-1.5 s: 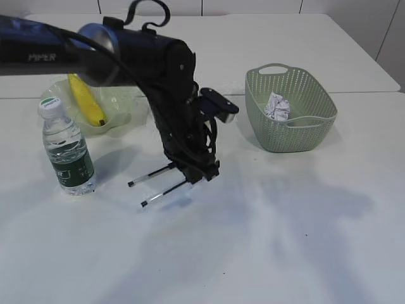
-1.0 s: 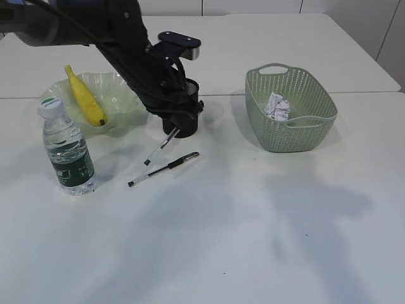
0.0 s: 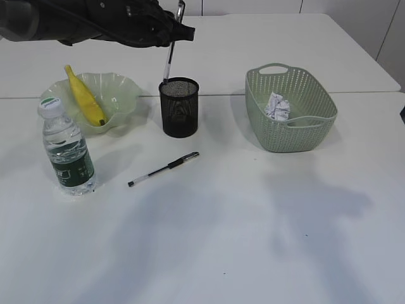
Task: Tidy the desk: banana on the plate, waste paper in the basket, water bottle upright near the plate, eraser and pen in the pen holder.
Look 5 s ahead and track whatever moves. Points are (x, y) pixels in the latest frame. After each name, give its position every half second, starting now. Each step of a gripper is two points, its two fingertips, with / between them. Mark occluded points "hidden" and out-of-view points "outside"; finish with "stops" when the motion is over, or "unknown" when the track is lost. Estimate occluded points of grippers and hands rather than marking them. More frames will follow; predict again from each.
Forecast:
black gel pen: (173, 42) (174, 52) (174, 61) (177, 73) (181, 86) (184, 97) stops
robot's left gripper: (175, 31)/(177, 31) (174, 38)/(176, 38) (175, 55)/(177, 55) (173, 54)/(180, 55) (172, 52)/(182, 53) (170, 30)/(181, 33) (164, 96)/(173, 101) (170, 127)/(177, 132) (177, 149)/(184, 154) (179, 163)/(186, 169) (179, 167)/(181, 168)

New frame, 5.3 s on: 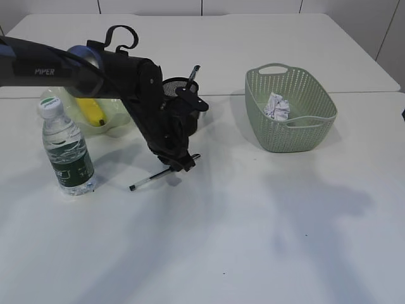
black gel pen: (165, 172) (166, 125) (167, 79) (168, 33) (172, 50) (176, 69) (177, 82) (178, 95) (178, 99) stops
robot's left gripper: (179, 166)/(180, 167) (179, 112)/(181, 113) (174, 33)/(176, 34) (172, 13)/(174, 13) (178, 39)/(180, 39) (179, 56)/(180, 56) (179, 67)/(181, 68) (175, 68)/(186, 69) (178, 51)/(188, 53) (132, 56)/(140, 57) (41, 34)/(52, 36)

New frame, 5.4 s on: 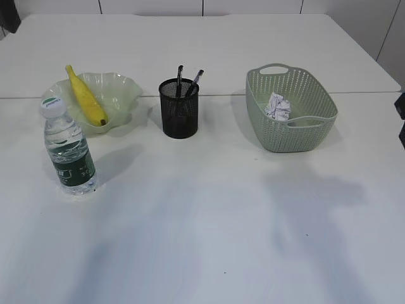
robot's left gripper: (0, 24)/(13, 26) outside outside stops
robot's right gripper: outside (400, 141)/outside (393, 136)/outside outside outside stops

